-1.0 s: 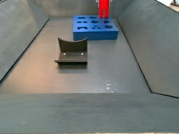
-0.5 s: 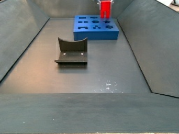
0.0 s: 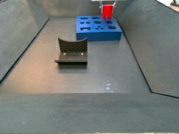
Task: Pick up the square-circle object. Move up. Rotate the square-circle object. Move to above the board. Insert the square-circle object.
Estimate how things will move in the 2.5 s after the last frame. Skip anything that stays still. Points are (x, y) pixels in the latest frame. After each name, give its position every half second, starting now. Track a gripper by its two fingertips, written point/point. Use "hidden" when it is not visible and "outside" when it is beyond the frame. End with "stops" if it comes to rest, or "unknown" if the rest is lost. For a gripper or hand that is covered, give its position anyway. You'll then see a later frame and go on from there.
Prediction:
red two-pronged square-circle peg: (107, 14) (107, 15) (107, 15) (106, 16) (105, 17) (104, 17)
gripper: (104, 13)/(110, 12) (104, 13)/(110, 13) (104, 13)/(110, 13) (102, 14)/(108, 13) (101, 15)/(107, 14) (99, 15)/(105, 15)

